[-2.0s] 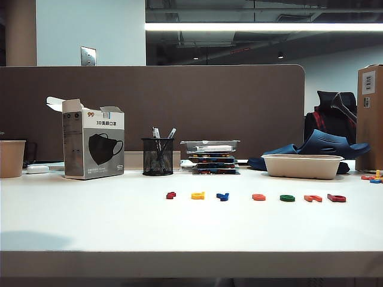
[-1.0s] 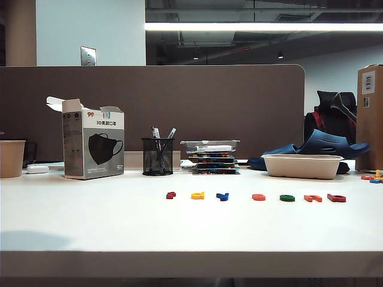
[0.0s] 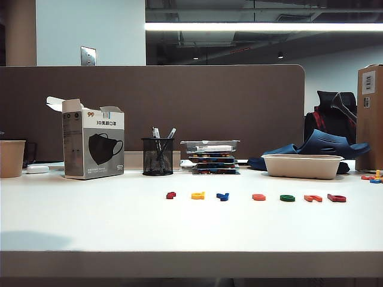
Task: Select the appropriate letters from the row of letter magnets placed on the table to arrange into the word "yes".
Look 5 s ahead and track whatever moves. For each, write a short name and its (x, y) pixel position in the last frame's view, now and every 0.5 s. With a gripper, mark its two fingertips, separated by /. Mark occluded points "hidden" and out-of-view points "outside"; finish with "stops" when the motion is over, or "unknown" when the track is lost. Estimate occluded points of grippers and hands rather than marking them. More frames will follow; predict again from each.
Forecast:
robot's right gripper: outside outside outside outside outside/(294, 6) (256, 55)/(271, 63) (224, 85)/(241, 91) (209, 149)/(222, 147) (203, 168)/(215, 164) (203, 186)/(213, 180) (204, 197)/(214, 190)

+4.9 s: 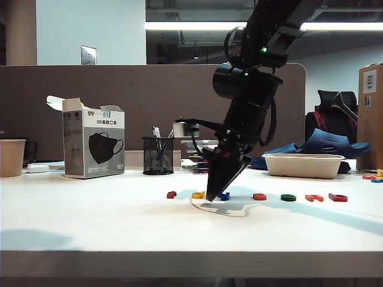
blue letter y magnet: (223, 197) (223, 197) (223, 197) (223, 197) (223, 197) (225, 197) (229, 196) (229, 196) (232, 188) (229, 188) (220, 158)
robot's right gripper: (204, 196)/(214, 188) (203, 198)/(212, 191) (212, 197)/(220, 192) (214, 197)/(219, 193) (215, 197)/(220, 194) (216, 196)/(220, 194) (217, 196)/(218, 195) (218, 195)/(218, 194) (221, 189)/(222, 189) (216, 182)/(218, 182) (207, 158)/(208, 158)

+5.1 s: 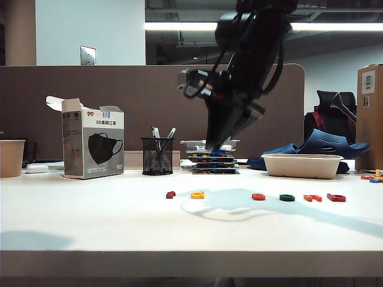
blue letter y magnet: (218, 152) (220, 150) (211, 175) (211, 197) (212, 213) stops
robot's right gripper: (206, 147)/(207, 147) (210, 145)/(212, 146) (198, 177)/(200, 178) (199, 190)/(202, 190) (199, 206)/(201, 206) (196, 206)/(202, 206) (193, 206)/(202, 205) (182, 187)/(193, 187) (224, 143)/(235, 144) (271, 145)/(295, 143) (273, 174)/(297, 174)

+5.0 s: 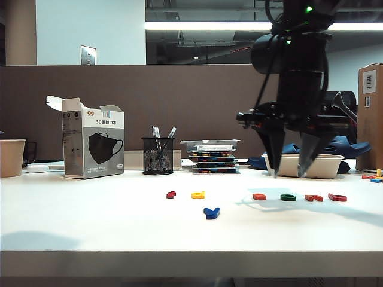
robot's right gripper: (273, 174)/(297, 174) (264, 168)/(288, 168) (263, 167)/(286, 168) (279, 177)/(301, 176) (276, 177)/(298, 176) (278, 181)/(298, 180) (270, 182)/(290, 182) (271, 190)/(290, 190) (272, 194)/(292, 194) (272, 195)/(292, 195) (276, 195)/(288, 194)

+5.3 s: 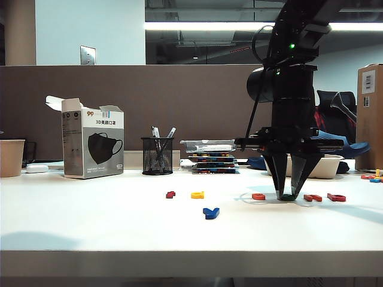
green letter e magnet: (287, 198) (287, 196) (287, 179) (278, 151) (258, 166) (249, 192) (245, 206) (244, 212) stops
robot's right gripper: (278, 194)/(286, 194) (278, 194)/(287, 194) (272, 167)/(281, 167) (271, 148)/(280, 148) (250, 160)/(261, 161) (230, 182)/(242, 183) (233, 208)/(245, 210) (234, 207)/(246, 208) (237, 210)/(252, 211) (235, 208)/(250, 210) (232, 208)/(252, 210)

